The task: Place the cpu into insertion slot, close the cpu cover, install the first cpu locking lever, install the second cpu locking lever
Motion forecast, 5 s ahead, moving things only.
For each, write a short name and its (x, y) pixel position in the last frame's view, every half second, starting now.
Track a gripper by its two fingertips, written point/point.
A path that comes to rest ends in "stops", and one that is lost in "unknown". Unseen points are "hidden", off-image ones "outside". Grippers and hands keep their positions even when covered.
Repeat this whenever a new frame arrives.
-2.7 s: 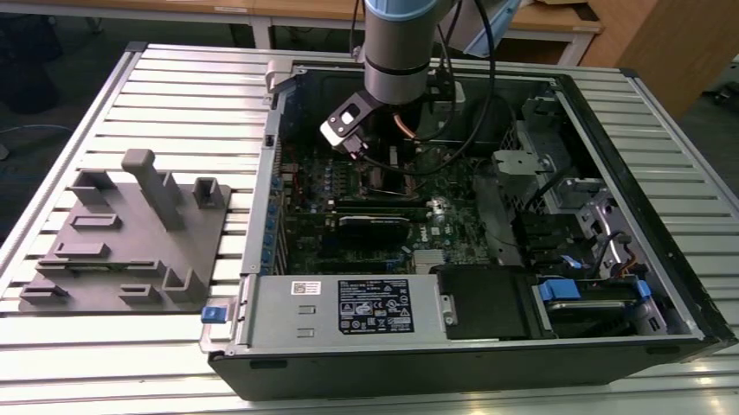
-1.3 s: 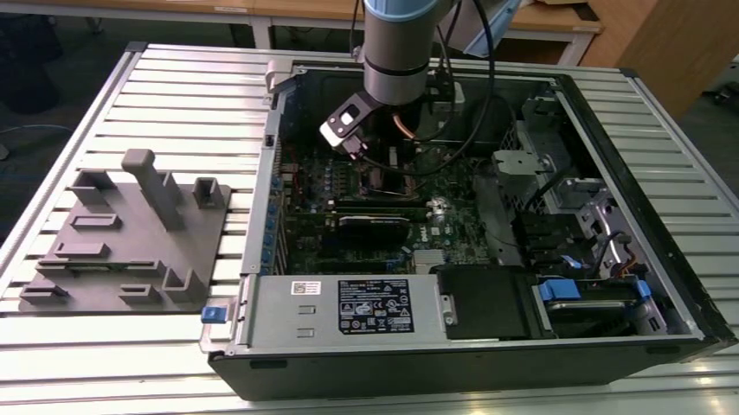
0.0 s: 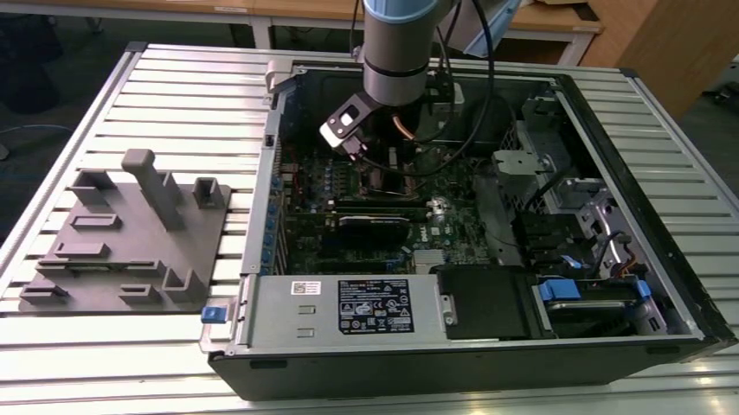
gripper: (386, 195)/(385, 172) (386, 196)/(385, 171) (387, 192)/(385, 167) (387, 190)/(386, 165) (387, 190)/(386, 165) (387, 183)/(386, 173) stops

